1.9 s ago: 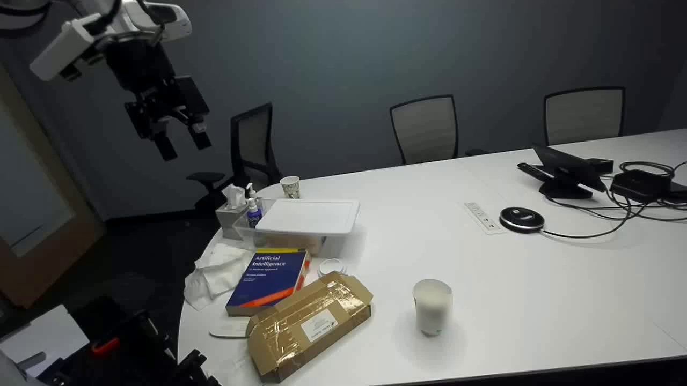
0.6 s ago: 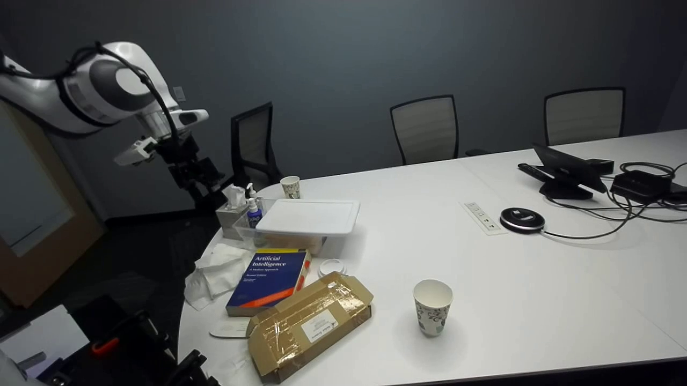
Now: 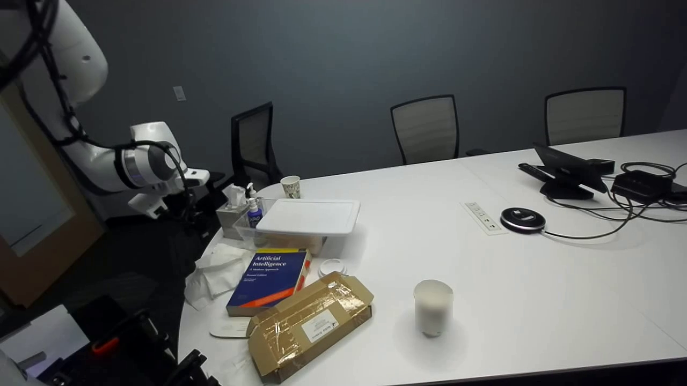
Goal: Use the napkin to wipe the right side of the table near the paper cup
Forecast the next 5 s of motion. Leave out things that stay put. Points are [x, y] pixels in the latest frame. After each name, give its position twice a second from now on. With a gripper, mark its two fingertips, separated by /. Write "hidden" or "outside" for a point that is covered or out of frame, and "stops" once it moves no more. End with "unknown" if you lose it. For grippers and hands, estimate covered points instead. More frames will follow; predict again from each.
white napkin: [217, 274] [217, 274] [217, 273] [218, 272] [228, 263] [262, 243] [319, 241] [361, 239] [376, 237] [382, 241] [395, 250]
gripper: [206, 240]/[191, 233] [212, 272]/[200, 265] [223, 275]/[214, 269] [223, 274]/[219, 272] [231, 263]/[229, 263] [264, 242]/[263, 241] [324, 244]/[322, 243] [364, 242]/[362, 242] [380, 240]/[378, 239] [383, 243]/[380, 242] [398, 251]/[396, 250]

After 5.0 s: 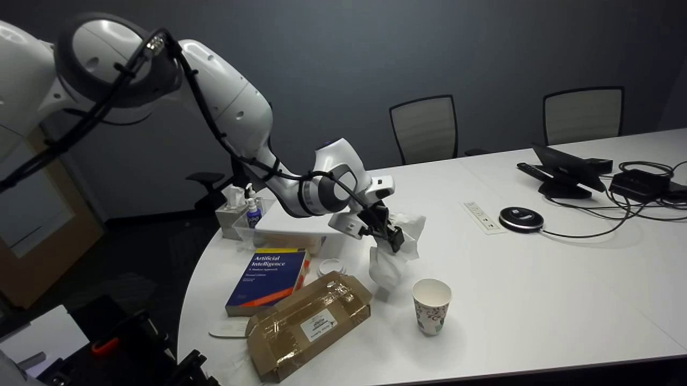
white napkin: [395, 250] [400, 269] [400, 262] [396, 268] [392, 275] [389, 281] [399, 279] [405, 272] [403, 256] [392, 239] [379, 252]
gripper: [398, 251]/[396, 250] [402, 271]/[399, 270] [402, 265]/[399, 264] [388, 260]/[386, 259] [381, 272]/[379, 271] [386, 294]/[384, 293] [399, 291]/[397, 290] [409, 280]/[407, 279] [404, 263]/[402, 261] [389, 245]/[387, 242] [374, 259]/[372, 257]

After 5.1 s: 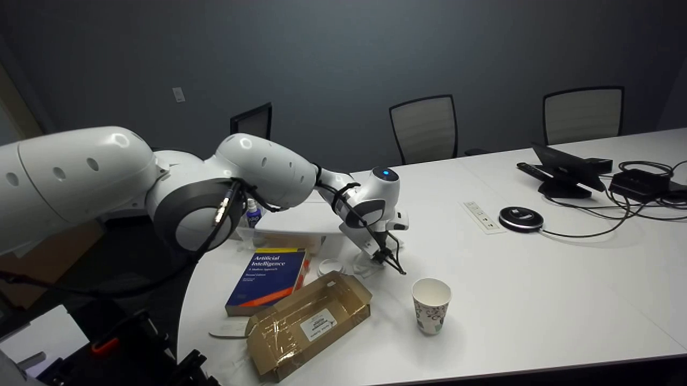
white napkin: [378, 254] [381, 273] [390, 288] [396, 278] [388, 268] [394, 260] [392, 231] [380, 207] [358, 206] [349, 208] [334, 211]
gripper: [372, 261]/[370, 259] [375, 283]/[372, 281] [392, 298]/[389, 297] [398, 280]/[396, 280] [388, 274]/[386, 273] [398, 262]/[396, 262] [406, 227]/[403, 227] [383, 207]/[380, 207] [357, 206]/[354, 206] [357, 206]/[354, 207] [344, 208]/[341, 208]

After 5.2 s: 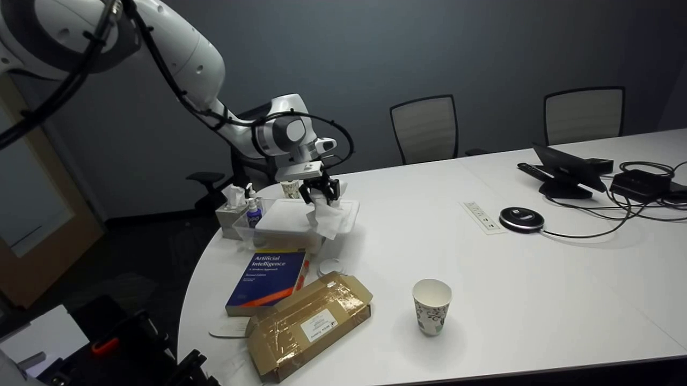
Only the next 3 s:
white napkin: [327, 212] [276, 219] [232, 230] [221, 251] [229, 268] [223, 275] [224, 276]
gripper: [330, 209]/[326, 210] [280, 217]/[277, 218] [234, 231]/[231, 231] [223, 252]/[220, 252] [231, 261]/[227, 262] [229, 268]/[219, 267] [242, 249]/[217, 248]

